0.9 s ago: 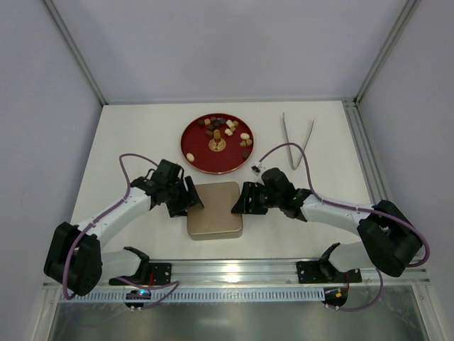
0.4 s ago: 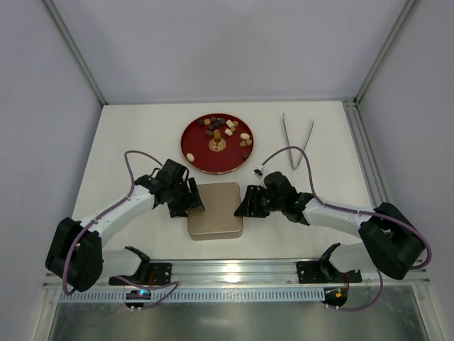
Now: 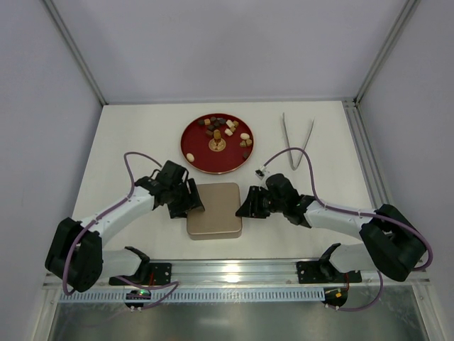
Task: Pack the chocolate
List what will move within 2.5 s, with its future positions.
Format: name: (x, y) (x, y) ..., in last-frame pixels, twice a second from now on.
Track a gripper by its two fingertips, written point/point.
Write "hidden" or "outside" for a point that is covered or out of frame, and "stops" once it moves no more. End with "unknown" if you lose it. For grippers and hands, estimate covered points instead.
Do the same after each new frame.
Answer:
robot's left gripper: (188, 216)/(203, 209) (189, 216)/(204, 209) (190, 214)/(205, 208) (189, 214)/(207, 207) (177, 190)/(200, 185) (165, 178)/(190, 175)
robot's right gripper: (237, 214)/(241, 214) (238, 213)/(242, 213) (239, 212)/(243, 212) (240, 213)/(246, 213) (247, 180)/(266, 180) (276, 161)/(299, 162)

